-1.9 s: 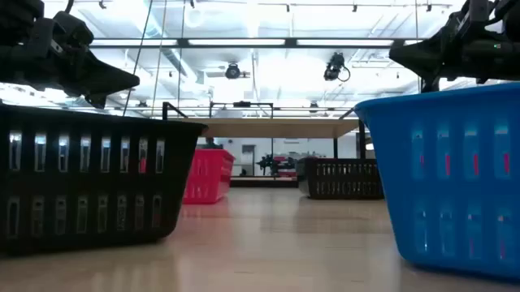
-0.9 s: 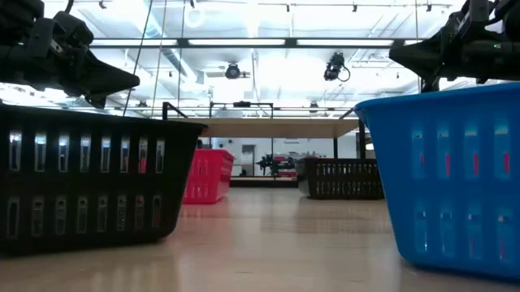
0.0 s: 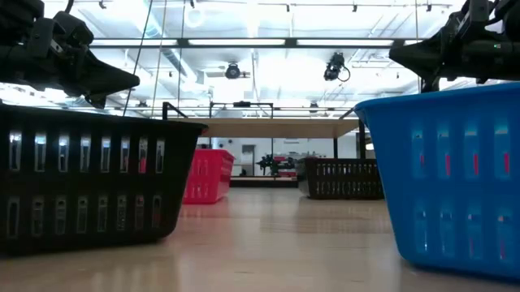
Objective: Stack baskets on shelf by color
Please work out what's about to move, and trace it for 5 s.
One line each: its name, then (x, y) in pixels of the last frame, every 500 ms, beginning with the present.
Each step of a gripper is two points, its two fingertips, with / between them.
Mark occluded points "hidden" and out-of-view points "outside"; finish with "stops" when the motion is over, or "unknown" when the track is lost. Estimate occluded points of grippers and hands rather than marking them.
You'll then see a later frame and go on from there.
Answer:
robot's left gripper: (141, 85)/(140, 84) (141, 85)/(140, 84) (141, 85)/(140, 84) (141, 86)/(140, 84) (141, 86)/(140, 84) (141, 85)/(140, 83) (142, 80)/(141, 78) (145, 54)/(144, 51) outside outside outside
robot's right gripper: (387, 56)/(387, 57) (387, 56)/(387, 57) (387, 56)/(387, 57) (387, 56)/(387, 57) (387, 56)/(387, 57) (387, 56)/(387, 57) (387, 56)/(387, 57) (387, 53)/(387, 54) (393, 8)/(393, 9) (334, 2)/(335, 3) outside

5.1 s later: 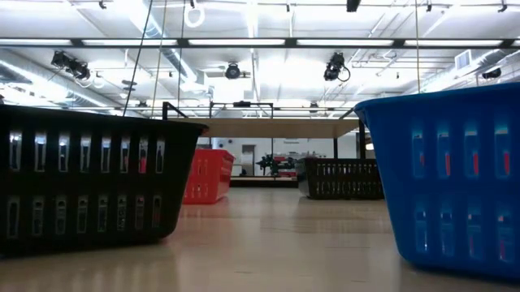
robot's left gripper: outside outside (187, 33)/(195, 22) (179, 50)/(190, 37) (177, 47)/(186, 34) (181, 66)/(190, 55) (180, 74)/(189, 63) (146, 97)/(155, 90) (94, 119)/(112, 118) (69, 126)/(94, 124) (96, 139)/(123, 135)
robot's right gripper: outside outside (304, 16)/(307, 27) (336, 43)/(344, 58) (363, 62)/(376, 75) (377, 68)/(391, 80) (419, 71)/(432, 81) (437, 70)/(448, 79) (439, 67)/(447, 77) (443, 66)/(447, 76) (445, 63)/(448, 72)

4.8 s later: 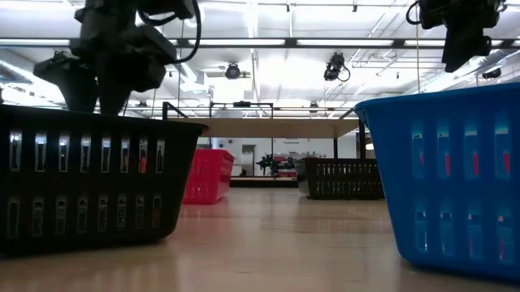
black plastic basket: hidden hidden hidden (171, 59) (181, 72) (197, 94) (202, 101) (205, 104) stops
red plastic basket: (192, 176) (194, 176) (204, 177) (210, 177) stops
robot's left gripper: (84, 131)/(109, 126) (105, 161)/(130, 161) (128, 191)/(136, 191) (158, 101)/(159, 101) (223, 60)/(223, 60) (221, 96)/(221, 96) (224, 111)/(229, 109) (226, 104)/(242, 97) (243, 71)/(255, 63) (252, 110)/(263, 105) (236, 113)/(248, 110)

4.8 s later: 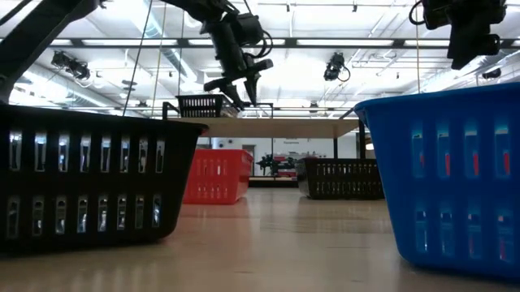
red plastic basket: (210, 177) (210, 177) (210, 177) (210, 177) (210, 177) (210, 177) (213, 174) (219, 170) (224, 166) (272, 61) (258, 69)
robot's left gripper: (242, 111)/(254, 107) (240, 109)/(252, 105) (278, 56)/(289, 44) (294, 70)/(301, 55) (310, 126)/(321, 120) (214, 126)/(229, 125) (228, 128)/(251, 126) (224, 166)/(251, 166) (251, 172)/(253, 172) (304, 53)/(305, 53) (282, 61)/(282, 61)
robot's right gripper: (451, 58)/(455, 69) (451, 58)/(455, 70) (448, 57)/(453, 69) (450, 68)/(464, 76) (467, 59)/(475, 70) (479, 76)/(488, 85) (474, 81)/(482, 92) (480, 77)/(487, 89) (481, 76)/(487, 88) (479, 77)/(485, 89) (471, 75)/(478, 87)

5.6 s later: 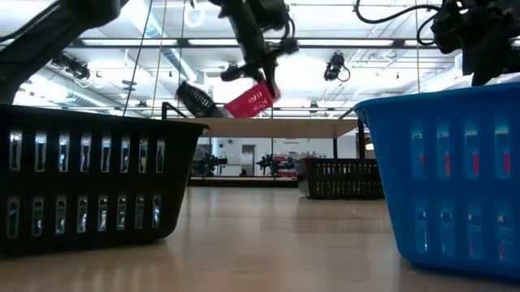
red plastic basket: (252, 101) (257, 102) (262, 103) (267, 104) stops
robot's left gripper: (272, 99)/(273, 98) (281, 96)/(282, 96) (279, 91)/(284, 88) (274, 71)/(288, 59) (190, 53)/(203, 50) (170, 87)/(179, 88) (173, 104)/(180, 105) (184, 108)/(191, 107) (195, 66)/(201, 64) (193, 56)/(199, 55) (174, 97)/(178, 98)
robot's right gripper: (466, 75)/(476, 87) (468, 73)/(478, 85) (469, 73)/(478, 85) (469, 73)/(478, 85) (464, 74)/(474, 87) (461, 72)/(472, 84) (461, 72)/(473, 84) (455, 72)/(466, 84) (351, 62)/(359, 76) (307, 77)/(315, 83) (300, 108)/(310, 112)

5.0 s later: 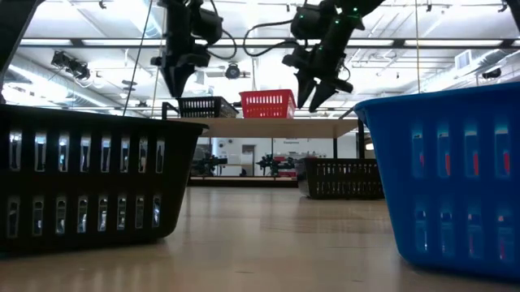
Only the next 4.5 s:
robot's left gripper: (174, 97)/(178, 98) (184, 98)/(188, 98) (190, 94)/(195, 93) (194, 92)/(198, 92) (194, 93)/(191, 92) (197, 95)/(196, 95) (203, 103)/(200, 101) (198, 102)/(193, 98) (216, 70)/(212, 70) (205, 94)/(201, 91)
robot's right gripper: (300, 108)/(310, 112) (297, 104)/(307, 109) (299, 105)/(308, 110) (298, 104)/(306, 109) (310, 109)/(317, 113) (311, 88)/(320, 93) (318, 41)/(326, 50) (330, 21)/(338, 30) (328, 24)/(335, 33) (325, 19)/(332, 29)

